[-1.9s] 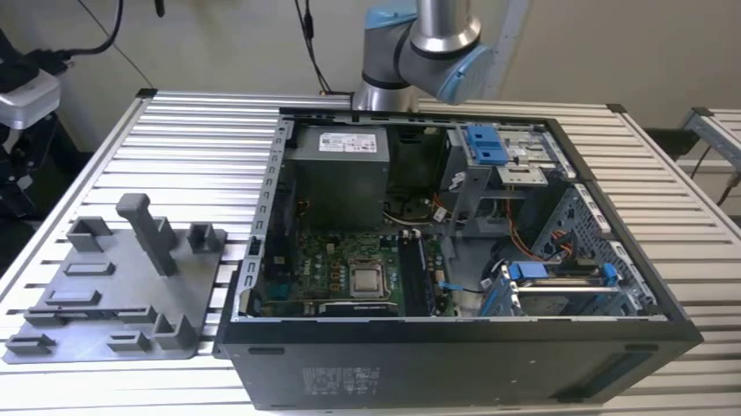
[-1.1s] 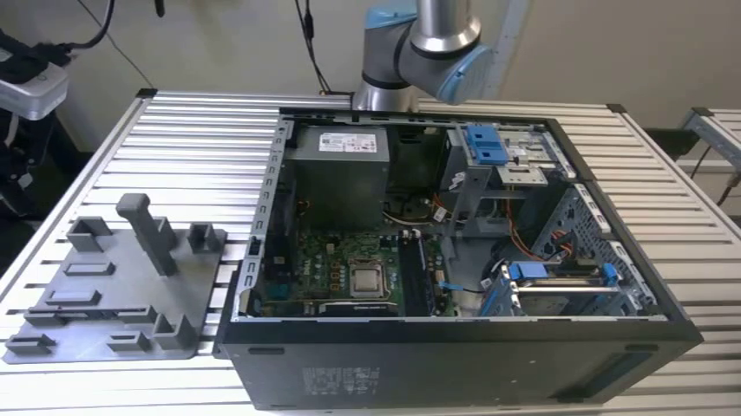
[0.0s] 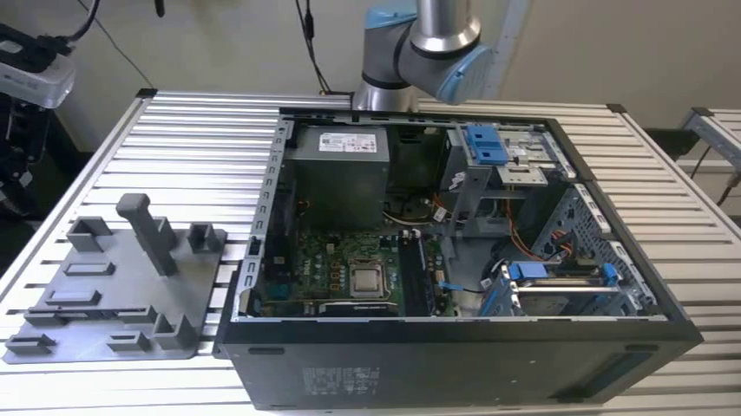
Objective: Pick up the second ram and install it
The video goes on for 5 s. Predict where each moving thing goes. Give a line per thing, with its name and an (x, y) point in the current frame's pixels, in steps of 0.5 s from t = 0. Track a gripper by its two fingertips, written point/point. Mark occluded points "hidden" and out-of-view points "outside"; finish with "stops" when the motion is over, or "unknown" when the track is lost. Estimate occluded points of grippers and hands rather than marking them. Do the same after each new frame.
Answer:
gripper: (20, 213)/(20, 213) (20, 214)/(20, 214) (20, 215)/(20, 215) (20, 215)/(20, 216) (21, 216)/(20, 216) (21, 216)/(21, 217) (21, 217)/(21, 217) (21, 217)/(21, 217) (26, 210)/(17, 224) (30, 203)/(11, 230) (31, 202)/(11, 231)

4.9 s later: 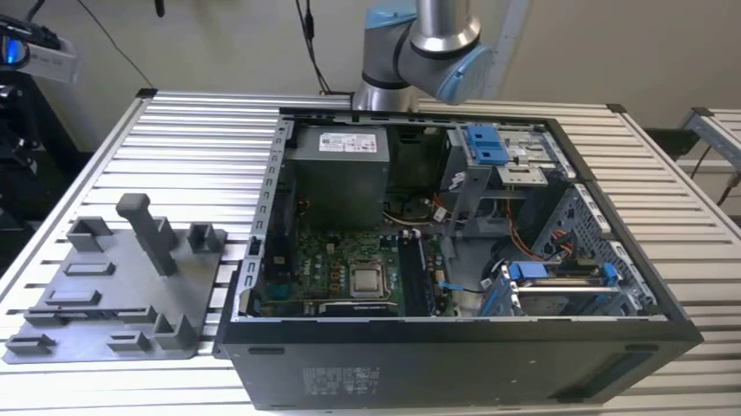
gripper: (31, 201)/(10, 231) (31, 202)/(11, 231) (33, 205)/(13, 234) (35, 208)/(15, 237) (39, 213)/(20, 242) (43, 218)/(24, 247) (46, 222)/(28, 251) (49, 226)/(31, 255) (53, 230)/(35, 259) (56, 233)/(38, 262) (59, 237)/(42, 266)

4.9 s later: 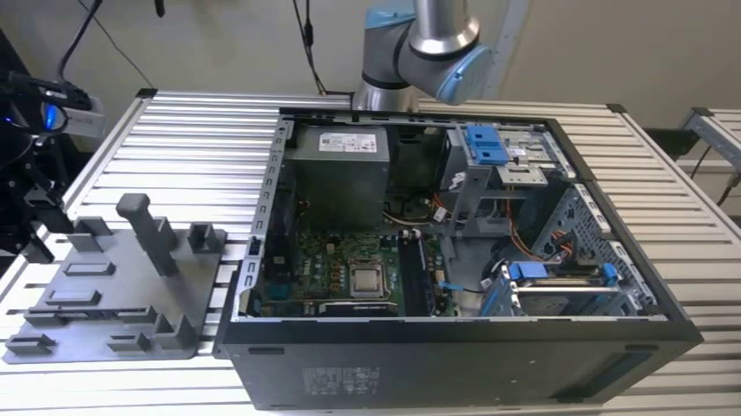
gripper: (58, 236)/(41, 265) (61, 240)/(44, 268) (64, 243)/(48, 272) (68, 247)/(51, 275) (71, 252)/(55, 280) (73, 256)/(58, 285) (76, 261)/(61, 289) (79, 266)/(64, 294) (81, 271)/(67, 299) (83, 275)/(69, 303) (84, 279)/(70, 308)

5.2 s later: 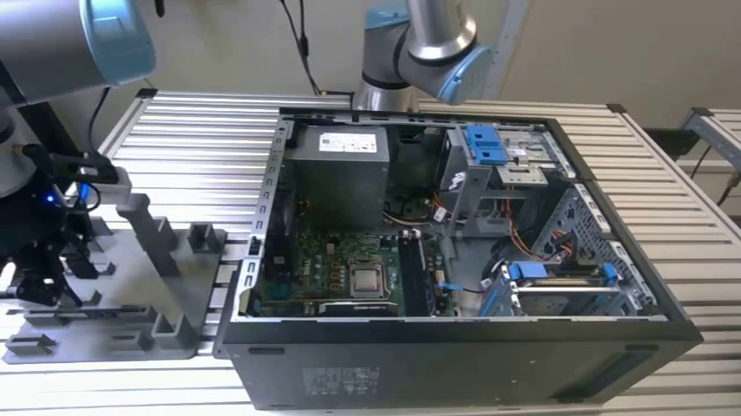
gripper: (85, 282)/(71, 310) (86, 287)/(72, 315) (86, 292)/(73, 320) (87, 297)/(74, 326) (89, 301)/(76, 330) stops

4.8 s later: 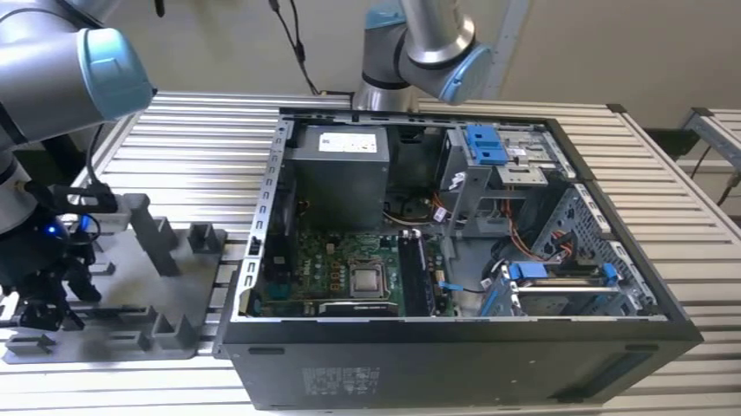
gripper: (87, 304)/(74, 333) (87, 303)/(74, 332) (87, 303)/(73, 332) (86, 306)/(75, 330) (84, 312)/(78, 324) (84, 312)/(78, 324) (83, 314)/(79, 322) stops

